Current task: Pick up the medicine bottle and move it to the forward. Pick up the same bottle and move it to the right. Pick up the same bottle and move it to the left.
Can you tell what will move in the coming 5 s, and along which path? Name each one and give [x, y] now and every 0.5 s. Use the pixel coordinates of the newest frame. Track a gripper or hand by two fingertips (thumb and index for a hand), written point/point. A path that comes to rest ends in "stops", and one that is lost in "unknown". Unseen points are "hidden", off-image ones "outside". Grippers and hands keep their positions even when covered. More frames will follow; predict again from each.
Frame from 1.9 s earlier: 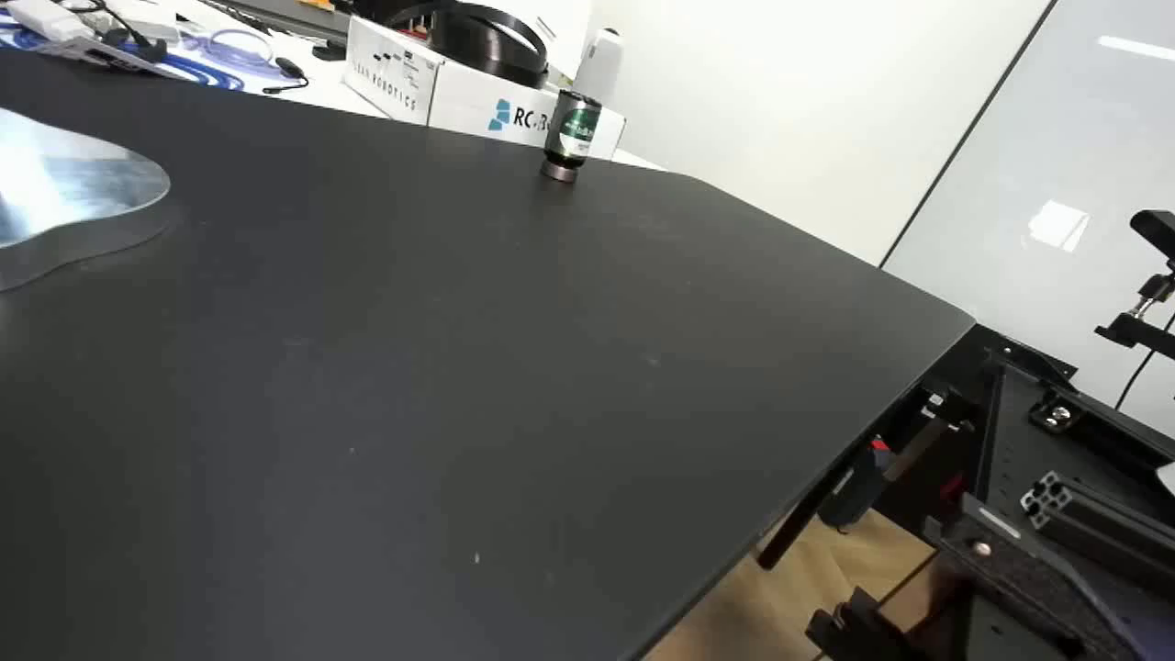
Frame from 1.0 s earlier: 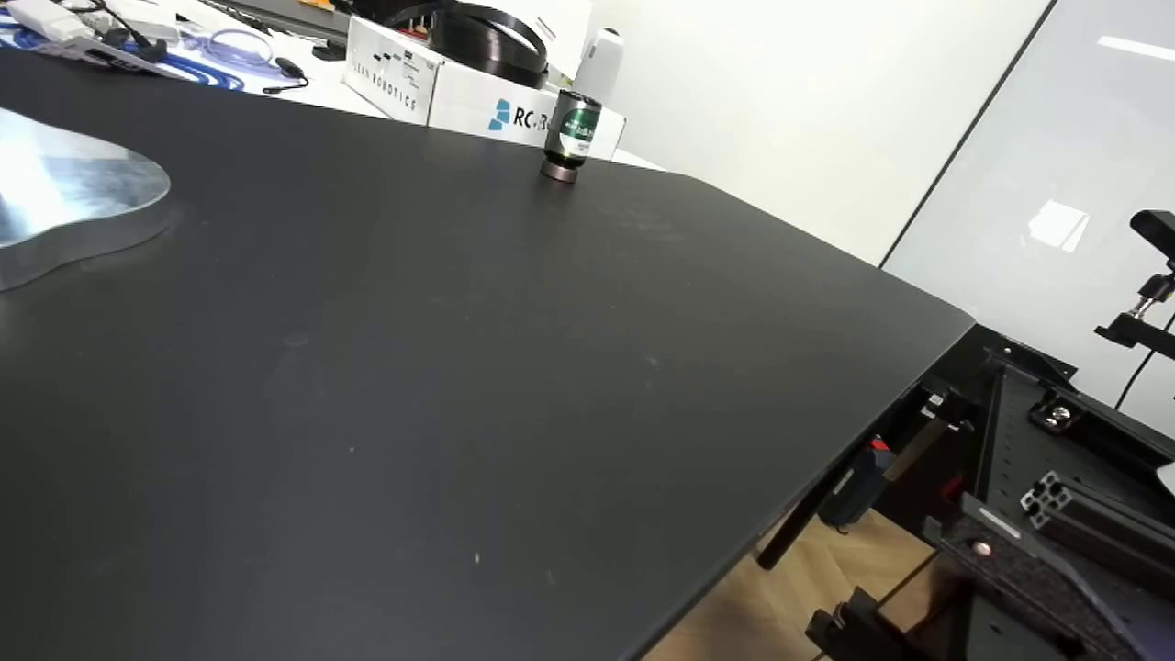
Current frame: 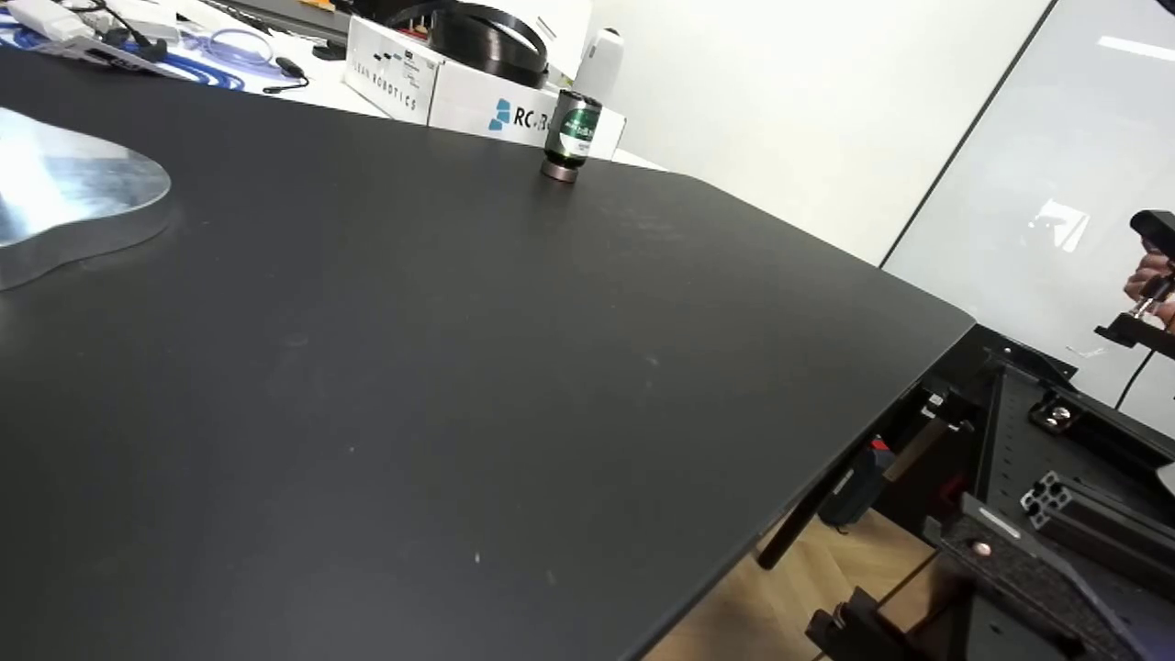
green medicine bottle: [571, 136] [571, 136] [571, 136] [571, 136] [571, 136] [571, 136] [571, 136] [587, 130] [614, 119] [641, 109] [709, 103]
human hand: [1158, 272]/[1138, 263] outside outside [1160, 330]/[1136, 349] [1159, 359]/[1138, 367] [1156, 375]/[1136, 377] [1153, 379]/[1131, 378] outside outside outside outside
gripper: outside outside outside outside [630, 21]/[605, 5] [615, 61]/[589, 48] [607, 93]/[581, 81] [600, 105]/[572, 94] [591, 113]/[570, 107] [640, 87]/[623, 77] [720, 73]/[712, 67]

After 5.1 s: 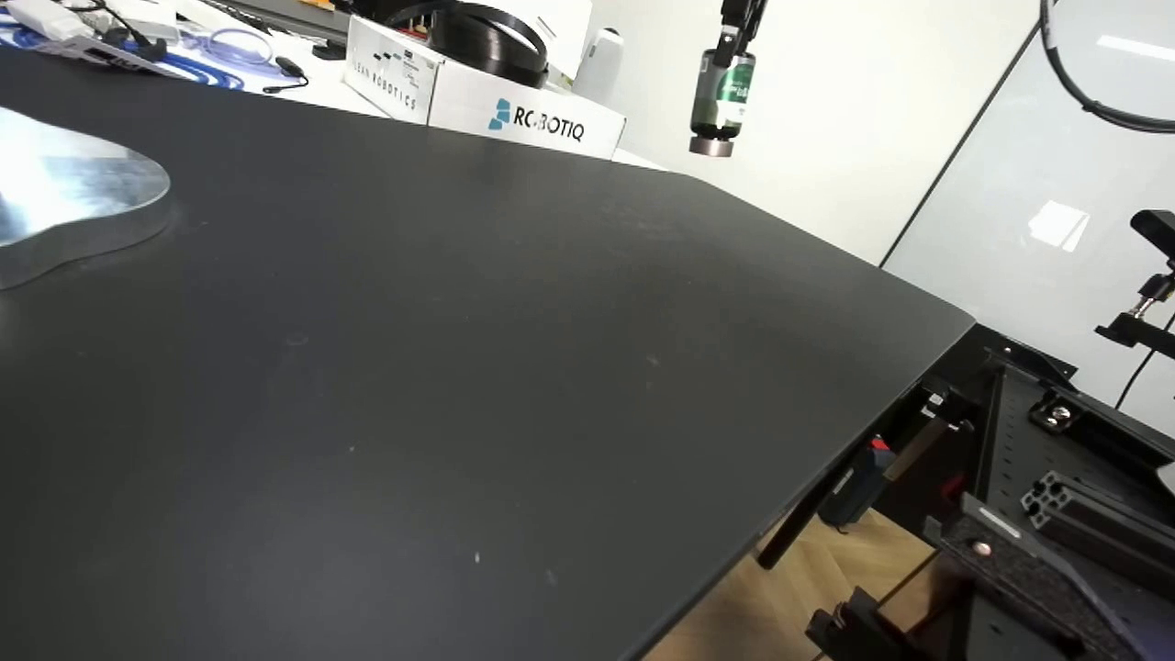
green medicine bottle: [720, 103] [745, 167] [745, 202] [745, 229] [745, 229] [745, 229] [745, 229] [745, 229] [745, 229] [745, 229] [748, 208]
gripper: [727, 73]/[720, 67] [755, 129]/[755, 128] [752, 176]/[755, 179] [755, 187]/[760, 193] [806, 102]/[826, 94] [828, 80]/[854, 66] [828, 81]/[854, 67] [808, 101]/[826, 93] [783, 149]/[794, 154] [774, 183]/[785, 194] [753, 194]/[759, 204]

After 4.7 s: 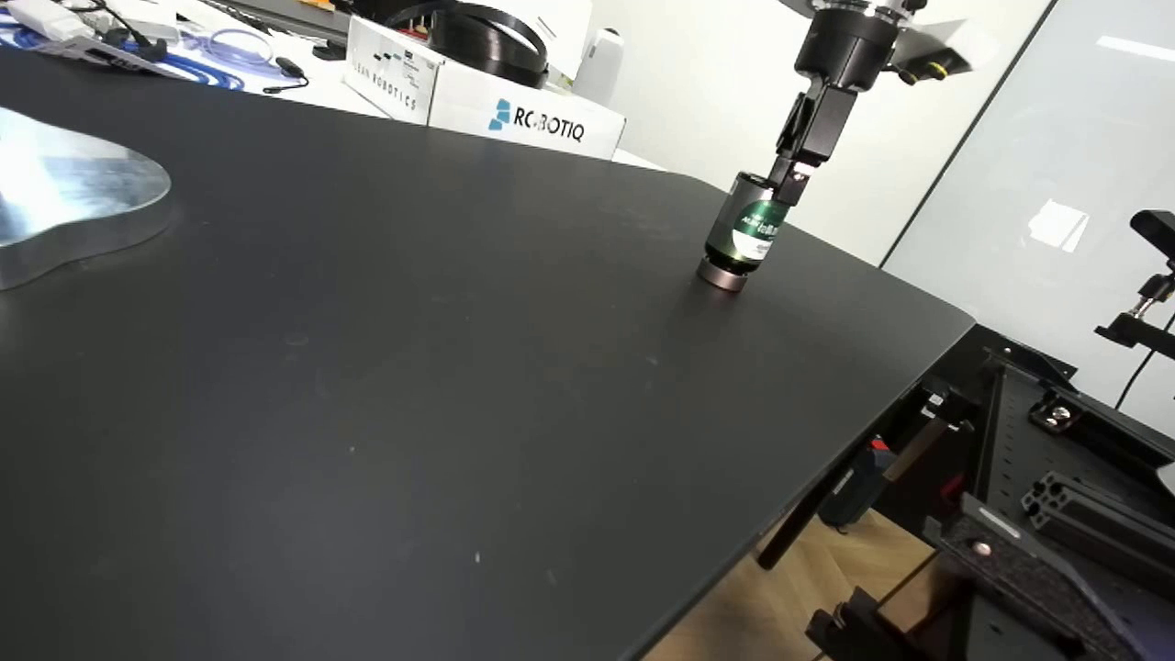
green medicine bottle: [745, 229] [749, 197] [766, 164] [859, 155] [900, 192] [895, 233] [888, 252] stops
gripper: [772, 190]/[783, 202] [746, 188]/[751, 199] [782, 133]/[783, 136] [884, 129]/[882, 130] [926, 173]/[926, 175] [913, 213]/[911, 217] [905, 226]/[902, 231] [934, 166]/[936, 165] [956, 151]/[959, 149] [946, 193]/[945, 197] [919, 213]/[914, 219]

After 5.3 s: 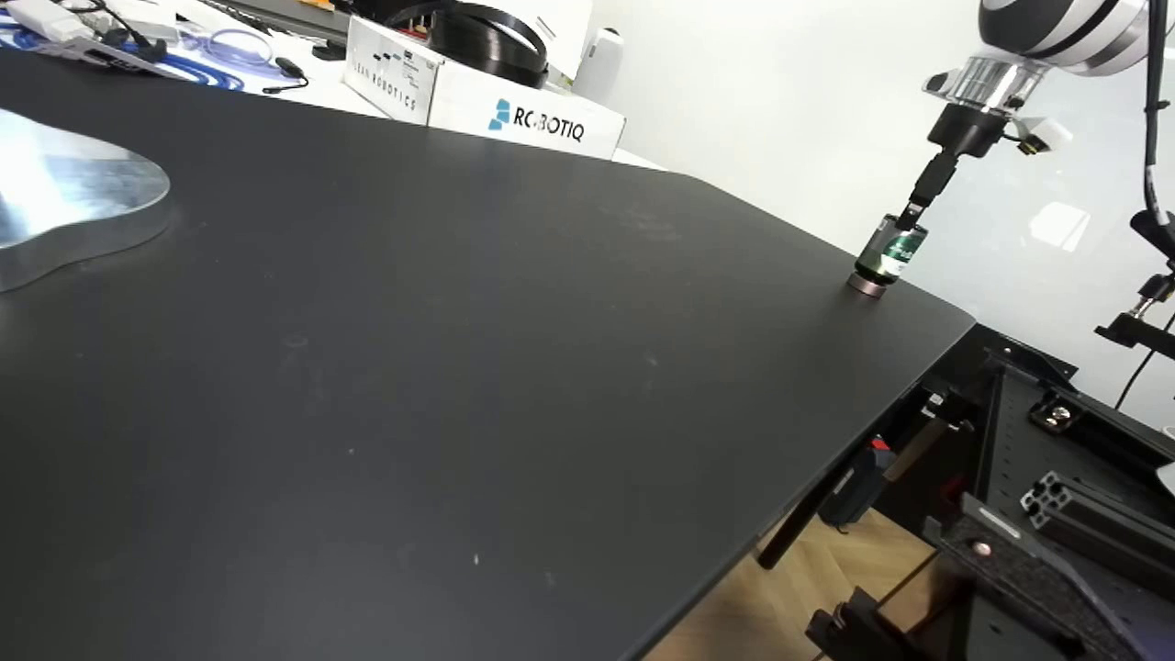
green medicine bottle: [887, 255] [888, 245] [823, 148] [694, 82] [559, 46] [426, 33] [305, 30] [194, 34] [101, 29] [44, 28] [33, 29]
gripper: [906, 223]/[901, 230] [906, 230]/[902, 233] [845, 128]/[839, 127] [716, 53]/[710, 50] outside outside outside outside outside outside outside

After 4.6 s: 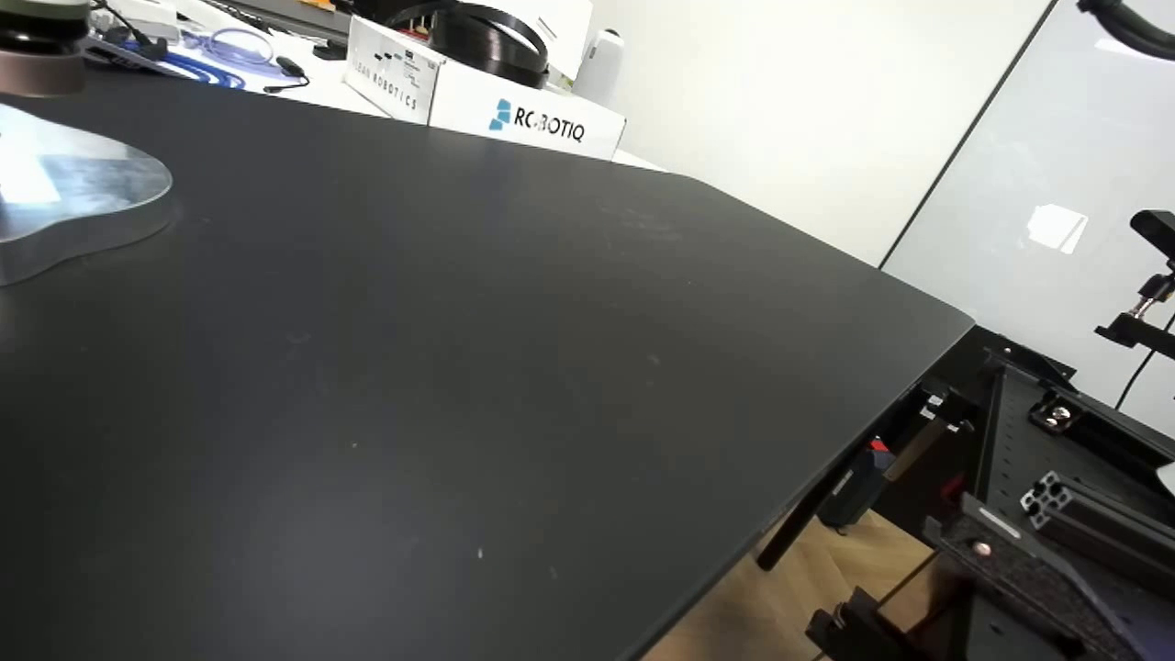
green medicine bottle: [33, 28] [33, 29] [33, 31] [33, 34] [38, 45] [37, 50] [37, 52] [37, 53] [37, 57] [37, 81] [37, 86]

